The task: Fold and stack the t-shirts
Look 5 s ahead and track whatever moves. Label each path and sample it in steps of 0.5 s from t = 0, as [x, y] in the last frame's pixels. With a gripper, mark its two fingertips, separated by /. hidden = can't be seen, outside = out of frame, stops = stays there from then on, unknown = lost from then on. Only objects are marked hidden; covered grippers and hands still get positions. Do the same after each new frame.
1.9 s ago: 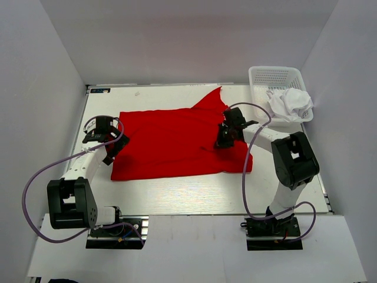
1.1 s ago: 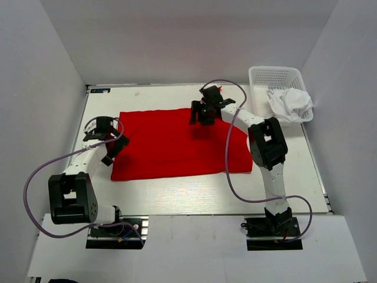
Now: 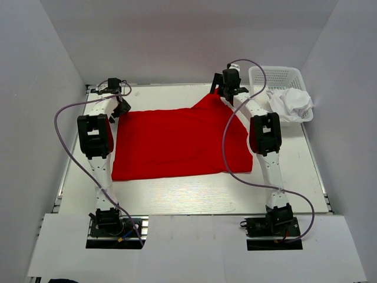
red t-shirt: [183, 142] [183, 142] [183, 142] [183, 143] [182, 148] [182, 153] [182, 155] [182, 156] [178, 153] [187, 143] [193, 151]
robot's left gripper: [113, 122]/[124, 114] [120, 116]/[120, 116] [120, 115]/[120, 115] [117, 122]/[117, 122] [111, 121]/[111, 121] [112, 145]/[112, 145] [104, 161]/[115, 147] [119, 143]/[131, 129] [121, 170]/[135, 158] [147, 172]/[164, 165] [142, 186]/[161, 179]
robot's right gripper: [213, 90]/[227, 93] [212, 85]/[223, 89] [217, 86]/[217, 86] [227, 79]/[227, 79] [238, 107]/[238, 107] [241, 128]/[241, 128] [239, 147]/[254, 154] [212, 136]/[227, 141] [207, 124]/[221, 130] [199, 103]/[213, 108] [201, 105]/[216, 107]

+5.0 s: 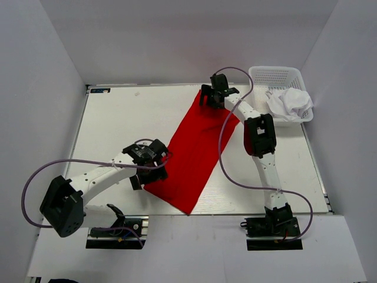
red t-shirt: [193, 151] [194, 148] [197, 142] [199, 136] [199, 136] [199, 140] [198, 145] [199, 132] [199, 125] stops
robot's left gripper: [142, 187]/[161, 180] [144, 158]/[164, 152] [145, 157]/[165, 153] [152, 169]/[171, 168] [160, 179]/[171, 178] [173, 182]/[173, 182] [173, 197]/[173, 197] [177, 156]/[177, 156] [177, 125]/[177, 125] [178, 123]/[178, 123] [165, 108]/[182, 106]
robot's right gripper: [201, 105]/[215, 107] [209, 112]/[225, 113] [206, 114]/[221, 112] [206, 106]/[221, 103] [204, 174]/[220, 174] [210, 191]/[211, 191] [215, 195]/[215, 195] [214, 161]/[214, 161] [217, 130]/[217, 130] [218, 128]/[218, 128] [211, 113]/[223, 117]

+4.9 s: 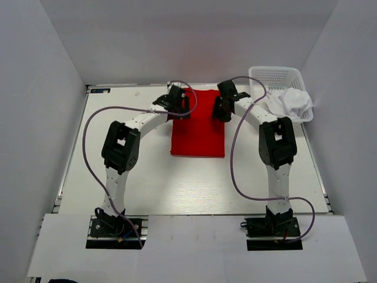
red t-shirt: [199, 123] [199, 123] [199, 123] [198, 131] [199, 139] [201, 140] [201, 136] [199, 131] [199, 130] stops
robot's left gripper: [168, 116]/[184, 115] [158, 114]/[176, 112] [167, 151]/[175, 150] [176, 155]/[176, 155] [175, 166]/[175, 166] [175, 148]/[175, 148] [175, 130]/[175, 130] [170, 117]/[170, 117] [162, 112]/[179, 109] [168, 113]/[179, 112] [176, 113]/[176, 113]
robot's right gripper: [213, 119]/[220, 121] [211, 130]/[227, 133] [213, 149]/[228, 154] [220, 155]/[220, 155] [229, 164]/[229, 164] [231, 146]/[231, 146] [231, 127]/[231, 127] [221, 111]/[221, 111] [217, 108]/[227, 111] [211, 106]/[221, 107] [214, 109]/[214, 109]

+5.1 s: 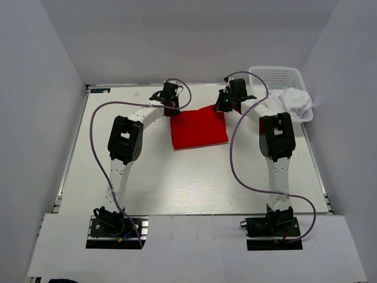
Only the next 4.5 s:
red t-shirt: [199, 128] [201, 129] [203, 126] [203, 126] [203, 126] [175, 121] [141, 113] [120, 107] [118, 107] [117, 107]
robot's left gripper: [176, 114]/[176, 114] [178, 112]/[178, 112] [179, 110]/[179, 110] [163, 113]/[180, 111] [171, 130]/[183, 129] [166, 120]/[166, 120] [113, 102]/[113, 102] [97, 100]/[97, 100] [85, 98]/[102, 97] [137, 131]/[152, 126]
robot's right gripper: [214, 109]/[214, 109] [218, 106]/[218, 106] [220, 107]/[222, 107] [216, 103]/[231, 105] [220, 116]/[234, 118] [223, 118]/[237, 120] [226, 113]/[242, 115] [228, 109]/[244, 112] [229, 107]/[245, 110] [231, 129]/[247, 132]

